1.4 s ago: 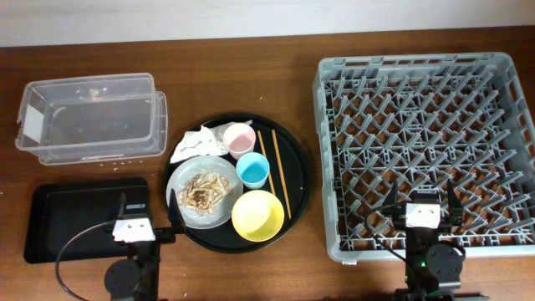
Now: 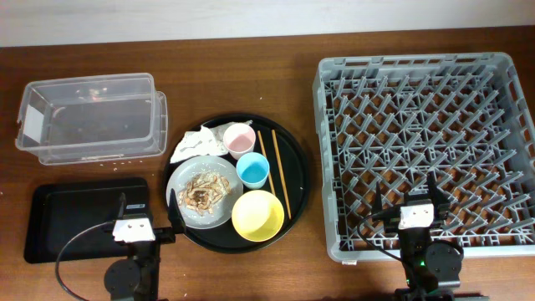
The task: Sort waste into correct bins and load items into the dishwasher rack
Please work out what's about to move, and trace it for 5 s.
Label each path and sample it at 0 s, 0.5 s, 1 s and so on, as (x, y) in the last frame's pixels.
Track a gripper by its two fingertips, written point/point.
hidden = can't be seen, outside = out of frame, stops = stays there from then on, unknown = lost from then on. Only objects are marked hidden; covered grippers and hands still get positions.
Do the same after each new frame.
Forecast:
crumpled white napkin: (203, 141) (203, 141) (203, 141) (203, 141) (203, 141) (203, 141) (200, 135) (139, 126) (112, 123) stops
left gripper: (123, 193)/(173, 189) (147, 191)/(192, 199) (171, 190)/(211, 208) (191, 184)/(224, 210) (196, 161)/(217, 180) (202, 138)/(210, 150) (193, 124)/(198, 132) (133, 115)/(137, 122) (112, 99)/(104, 122) (152, 103)/(140, 133) (211, 125)/(203, 149)

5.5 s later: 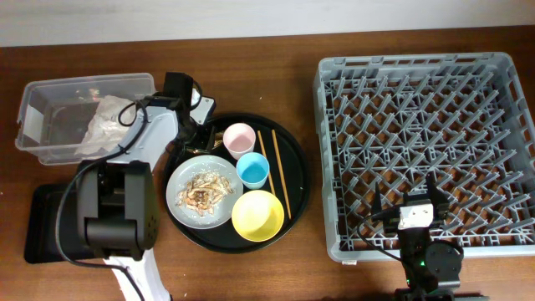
gold foil wrapper: (207, 142) (194, 87) (147, 106) (108, 120) stops
left gripper: (211, 132)/(205, 150) (195, 87)/(193, 94) (163, 88)/(157, 109) (174, 104)/(171, 134) (172, 159)/(163, 192) (120, 192)/(99, 236) stops
right gripper: (378, 183)/(431, 173) (378, 183)/(431, 173) (378, 183)/(431, 173) (378, 183)/(431, 173) (378, 183)/(431, 173) (363, 209)/(410, 187) (333, 249)/(361, 199) (314, 205)/(324, 172) (226, 215)/(247, 201) (221, 228)/(242, 212) (223, 232)/(240, 218)

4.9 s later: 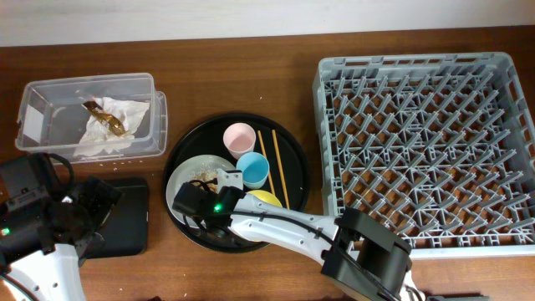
yellow bowl: (257, 216) (259, 214) (391, 111) (402, 112) (407, 121) (421, 139) (424, 145) (425, 151) stops
right gripper: (221, 234)/(241, 217) (233, 222)/(238, 219) (373, 109)/(374, 102) (410, 100)/(410, 96) (417, 108)/(417, 104) (436, 121)/(437, 117) (436, 131)/(437, 126) (435, 140)/(435, 134) (414, 151)/(410, 137) (326, 169)/(331, 156) (237, 187)/(251, 174)

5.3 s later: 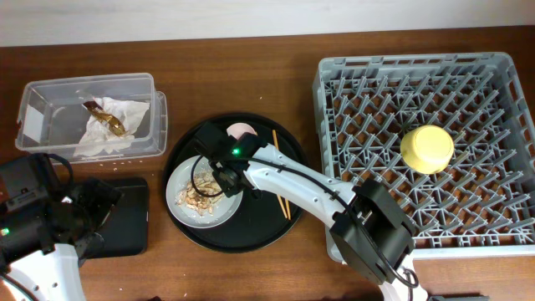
blue cup: hidden (327, 131) (329, 162) (359, 147) (360, 148) (367, 146) (373, 162) stops
pink cup: (240, 140) (240, 140) (240, 140) (240, 140) (240, 140) (240, 140) (240, 140) (240, 140) hidden (393, 169) (357, 181)
right gripper: (238, 181)/(244, 176) (329, 124)/(329, 118) (338, 154)/(339, 150) (369, 143)/(370, 139) (368, 147)/(370, 142) (366, 158)/(370, 152) (336, 166)/(341, 155) (224, 151)/(236, 140) (235, 144)/(240, 138) (385, 167)/(385, 161) (361, 176)/(361, 172)

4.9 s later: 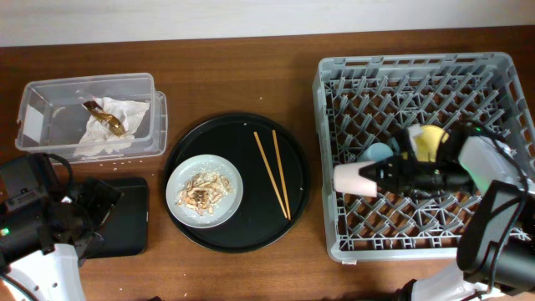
pink cup: (355, 179) (364, 191) (361, 189) (377, 202) (381, 206) (383, 208) hidden hidden (384, 208) hidden (384, 208)
wooden chopstick: (271, 175) (271, 175) (271, 175) (271, 175) (271, 175) (271, 175) (271, 175) (272, 176) (242, 178) stops
wooden chopstick: (282, 174) (282, 174) (282, 174) (282, 174) (282, 174) (282, 174) (282, 174) (277, 176) (271, 165) (263, 176) (283, 166)
right gripper: (359, 174)/(359, 170) (369, 186)/(369, 181) (366, 184)/(367, 180) (411, 199)/(414, 193) (392, 198)/(396, 192) (341, 184)/(342, 173) (290, 176)/(302, 167) (267, 174)/(278, 171) (263, 156)/(272, 149) (260, 183)/(271, 175) (282, 171)/(288, 167)

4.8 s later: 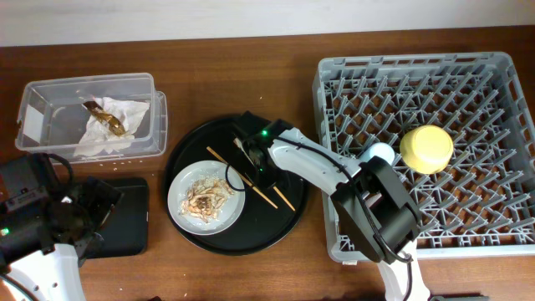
wooden chopstick: (242, 177) (242, 177) (242, 177) (242, 174) (280, 156) (338, 139) stops
wooden chopstick: (265, 175) (310, 153) (338, 140) stops
left gripper: (120, 192)/(99, 236) (120, 192)/(99, 236) (120, 192)/(99, 236) (120, 192)/(99, 236) (120, 192)/(99, 236) (120, 192)/(99, 236) (120, 192)/(99, 236) (163, 190)/(147, 220) (221, 187)/(227, 204) (239, 189)/(258, 203) (237, 194)/(256, 207)
right gripper: (265, 181)/(271, 177) (307, 155)/(314, 151) (299, 163)/(308, 155) (247, 191)/(257, 180) (283, 164)/(290, 160) (380, 145)/(389, 134) (456, 150)/(462, 135) (468, 152)/(473, 145) stops

